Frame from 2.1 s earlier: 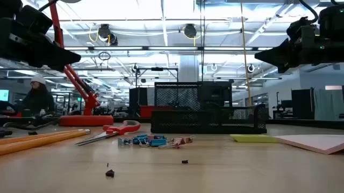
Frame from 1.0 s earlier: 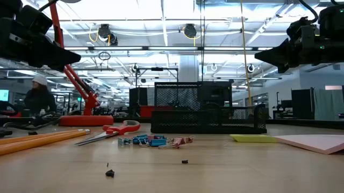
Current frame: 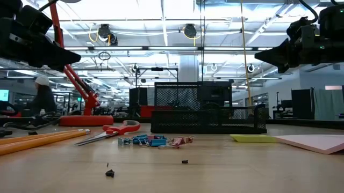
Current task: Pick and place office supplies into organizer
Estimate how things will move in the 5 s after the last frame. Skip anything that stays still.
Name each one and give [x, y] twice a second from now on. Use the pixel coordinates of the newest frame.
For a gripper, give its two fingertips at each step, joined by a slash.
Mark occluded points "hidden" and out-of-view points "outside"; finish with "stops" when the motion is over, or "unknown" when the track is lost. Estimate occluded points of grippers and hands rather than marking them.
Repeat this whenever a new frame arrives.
robot's left gripper: [82, 58]/[81, 57] [82, 58]/[81, 57] [82, 58]/[81, 57] [82, 58]/[81, 57] [82, 58]/[81, 57] [82, 58]/[81, 57] [82, 56]/[81, 55] [80, 42]/[78, 41] [77, 14]/[76, 13] [84, 34]/[83, 33] [84, 27]/[83, 26]
robot's right gripper: [255, 64]/[255, 64] [255, 64]/[255, 64] [255, 64]/[255, 64] [255, 64]/[255, 64] [255, 64]/[255, 64] [255, 64]/[255, 64] [255, 64]/[255, 64] [255, 62]/[255, 62] [260, 27]/[256, 32] [240, 7]/[233, 16] [233, 19]/[223, 30]

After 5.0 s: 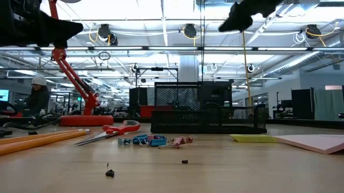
pink sticky note pad: [315, 143] [315, 143] [315, 143] [318, 144] [322, 145] [319, 144] [313, 143] [302, 135] [282, 104] [256, 82] [238, 68]
robot's right gripper: [233, 19]/[223, 30] [268, 53]/[247, 69] [317, 73]/[280, 93] outside/[303, 133] outside/[303, 129] outside/[308, 155] [327, 169]/[320, 166] [300, 138]/[299, 138] [274, 91]/[273, 91] [247, 58]/[247, 58] [237, 57]/[237, 57]

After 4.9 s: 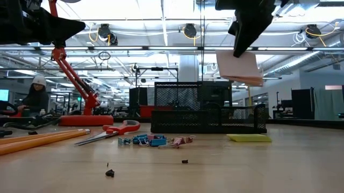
pink sticky note pad: [239, 68] [235, 69] [229, 95] [233, 108] [237, 120] [239, 125] stops
robot's left gripper: [86, 25]/[85, 25] [87, 27]/[86, 26] [87, 28]/[86, 27] [87, 30]/[87, 29] [87, 30]/[87, 29] [87, 30]/[87, 29] [86, 23]/[86, 22] [86, 22]/[86, 21] [88, 24]/[87, 24] [90, 41]/[89, 39] [92, 64]/[86, 51]
robot's right gripper: [237, 56]/[237, 56] [232, 59]/[232, 59] [227, 85]/[227, 85] [232, 110]/[232, 111] [229, 109]/[227, 110] [230, 101]/[228, 102] [213, 74]/[213, 74] outside [235, 9]/[235, 9] [236, 16]/[235, 16] [236, 16]/[235, 16]

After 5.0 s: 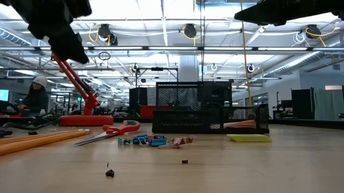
red-handled scissors: [112, 131] [112, 131] [112, 131] [112, 131] [112, 131] [112, 131] [112, 131] [112, 131] [112, 131] [113, 131] [119, 131]
robot's left gripper: [92, 64]/[86, 51] [100, 98]/[107, 84] [76, 96]/[91, 79] [46, 97]/[66, 89] [51, 107]/[70, 104] [60, 117]/[79, 115] [58, 134]/[77, 134] [73, 123]/[93, 120] [80, 126]/[101, 122] [69, 139]/[90, 137] [63, 147]/[84, 147]

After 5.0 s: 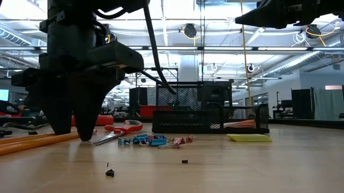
orange pencil: [45, 141] [61, 139] [66, 125] [105, 87] [144, 48] [177, 35] [197, 58] [197, 74] [191, 80] [189, 85] [187, 89]
red-handled scissors: [119, 131] [132, 131] [137, 131] stops
pile of colored binder clips: [155, 142] [166, 141] [193, 144] stops
robot's left gripper: [63, 147]/[84, 147] [76, 148]/[79, 148] [99, 121]/[102, 120] [127, 104]/[131, 102] [166, 21]/[168, 19] [183, 27]/[185, 26] [203, 51]/[205, 51] [200, 63]/[202, 63] [194, 73]/[196, 73] [193, 78]/[195, 78] [193, 82]/[194, 82]

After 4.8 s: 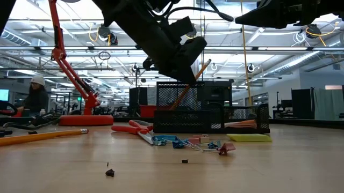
orange pencil: [188, 88] [186, 92] [185, 93] [187, 95] stops
robot's left gripper: [193, 81]/[195, 81] [193, 84]/[195, 83] [190, 87]/[192, 87] [192, 86]/[195, 85] [190, 69]/[200, 67] [136, 39]/[143, 29] [45, 67]/[59, 53] [45, 114]/[62, 110] [63, 114]/[78, 112] [51, 136]/[69, 133] [40, 147]/[58, 145]

